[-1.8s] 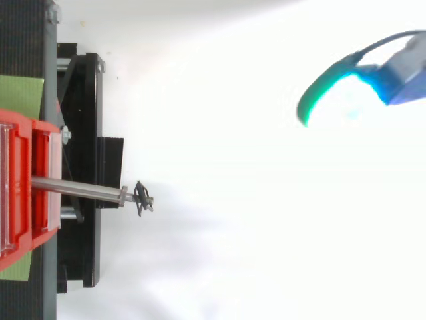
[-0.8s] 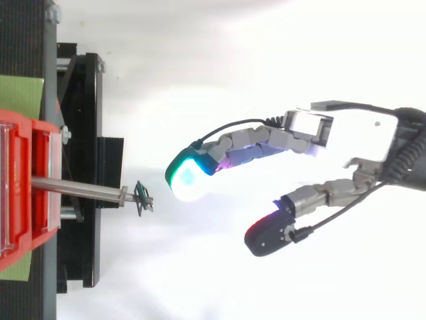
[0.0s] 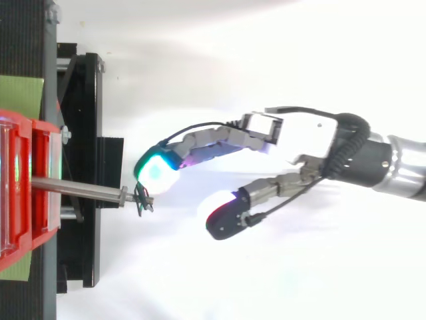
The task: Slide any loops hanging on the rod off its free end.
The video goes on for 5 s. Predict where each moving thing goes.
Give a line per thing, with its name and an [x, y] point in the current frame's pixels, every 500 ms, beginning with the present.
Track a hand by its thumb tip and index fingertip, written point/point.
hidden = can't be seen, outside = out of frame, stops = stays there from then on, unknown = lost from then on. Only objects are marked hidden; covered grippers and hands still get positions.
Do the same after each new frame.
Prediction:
black rectangular loop: [144, 197] [144, 197] [144, 197] [147, 198] [150, 199] [150, 199] [150, 199] [156, 198] [160, 201] [160, 206] [159, 209]
black rectangular loop: [142, 197] [142, 197] [142, 197] [142, 197] [142, 198] [143, 198] [143, 198] [148, 199] [153, 201] [153, 205] [153, 208]
black rectangular loop: [139, 199] [139, 199] [139, 199] [139, 199] [139, 199] [139, 199] [139, 200] [142, 201] [146, 202] [147, 205] [147, 208]
robot hand with glowing fingertips: [203, 218]/[148, 191] [187, 221]/[126, 195] [193, 263]/[120, 237] [186, 253]/[111, 228] [178, 243]/[103, 219] [173, 248]/[105, 227] [176, 227]/[113, 209] [172, 220]/[132, 210] [169, 219]/[144, 217] [166, 221]/[144, 220] [165, 222]/[143, 221]

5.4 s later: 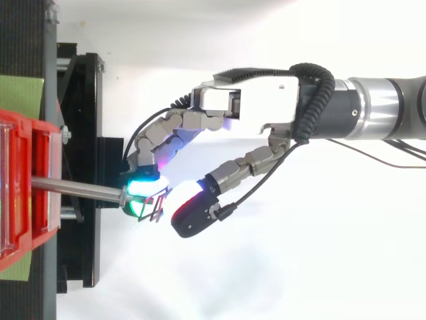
black rectangular loop: [162, 205] [170, 199] [174, 197] [176, 192] [178, 188] [189, 196] [196, 205] [201, 213] [182, 229] [158, 247] [160, 248]
black rectangular loop: [156, 206] [164, 200] [170, 199] [173, 194] [175, 188] [186, 198] [193, 207] [198, 215] [197, 215] [195, 213] [190, 207]
black rectangular loop: [150, 206] [160, 203] [167, 202] [170, 195] [173, 189] [185, 198] [193, 207] [197, 214] [198, 214] [197, 213] [192, 207]
robot hand with glowing fingertips: [168, 217]/[146, 217] [175, 211]/[154, 210] [182, 209]/[162, 207] [185, 206]/[168, 205] [188, 203]/[174, 204] [197, 210]/[182, 207] [203, 218]/[188, 212] [208, 226]/[194, 217] [208, 227]/[196, 220] [207, 227]/[196, 223] [203, 224]/[196, 225]

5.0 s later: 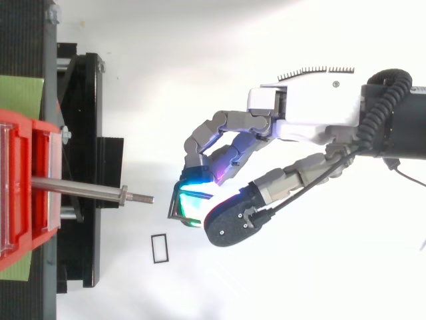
black rectangular loop: [190, 207] [195, 212] [199, 216] [202, 219] [202, 222] [204, 230] [206, 236] [209, 234] [212, 228] [211, 229] [213, 225]
black rectangular loop: [192, 207] [197, 211] [201, 216] [202, 218] [203, 219] [204, 226] [206, 233] [210, 231] [214, 226] [213, 227] [215, 224]
robot hand with glowing fingertips: [203, 224]/[196, 225] [208, 228]/[198, 226] [213, 232]/[201, 227] [211, 233]/[201, 230] [204, 223]/[200, 232] [200, 222]/[197, 234] [200, 230]/[197, 238] [202, 222]/[201, 239] [207, 209]/[208, 236] [208, 205]/[208, 238] [208, 210]/[208, 239]

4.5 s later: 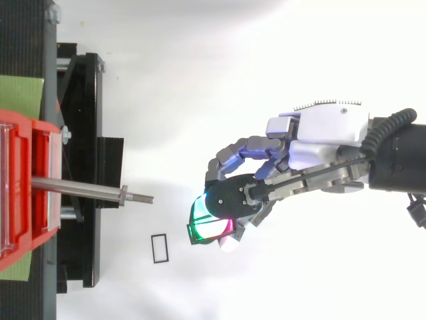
black rectangular loop: [211, 229] [213, 225] [215, 221] [214, 221] [211, 226] [208, 231] [207, 233] [207, 237] [211, 243] [214, 247] [219, 236]
black rectangular loop: [213, 227] [215, 224] [216, 220] [216, 220] [214, 225] [212, 229] [211, 231] [211, 235] [215, 239] [219, 245] [221, 235]
robot hand with glowing fingertips: [208, 205]/[208, 238] [208, 210]/[208, 239] [208, 216]/[207, 239] [208, 219]/[206, 239] [209, 223]/[204, 239] [210, 227]/[202, 239] [203, 218]/[199, 239] [202, 220]/[198, 245] [206, 227]/[201, 250] [210, 245]/[204, 254] [206, 229]/[204, 253]

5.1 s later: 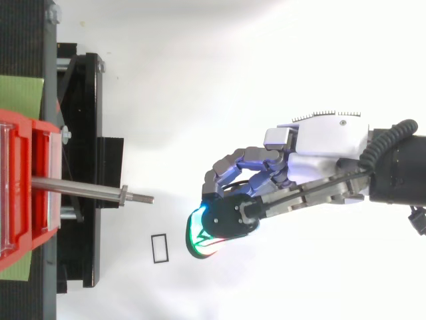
black rectangular loop: [220, 233] [220, 233] [219, 232] [218, 225] [224, 224] [226, 226] [223, 227] stops
black rectangular loop: [222, 232] [221, 232] [219, 232] [218, 225] [224, 224] [230, 222] [234, 217] [232, 215] [232, 216] [235, 214] [239, 210]
robot hand with glowing fingertips: [205, 225]/[204, 253] [205, 228]/[204, 253] [206, 231]/[203, 251] [207, 226]/[202, 244] [214, 225]/[208, 242] [223, 223]/[214, 237] [227, 221]/[217, 230] [227, 218]/[217, 229] [226, 214]/[216, 229] [225, 211]/[217, 229] [224, 208]/[219, 229]

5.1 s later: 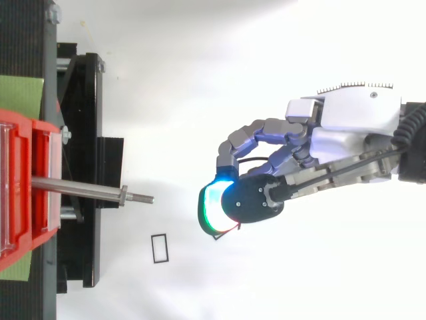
black rectangular loop: [240, 209] [241, 209] [253, 208] [259, 208] [260, 205] [262, 203] [257, 199] [248, 195] [248, 193] [250, 192] [252, 191]
robot hand with glowing fingertips: [224, 207]/[220, 229] [224, 207]/[221, 230] [233, 209]/[234, 229] [237, 209]/[241, 229] [237, 201]/[242, 227] [238, 193]/[243, 225] [240, 198]/[237, 221] [244, 210]/[228, 215] [241, 207]/[228, 215] [238, 200]/[229, 215] [235, 194]/[230, 216]

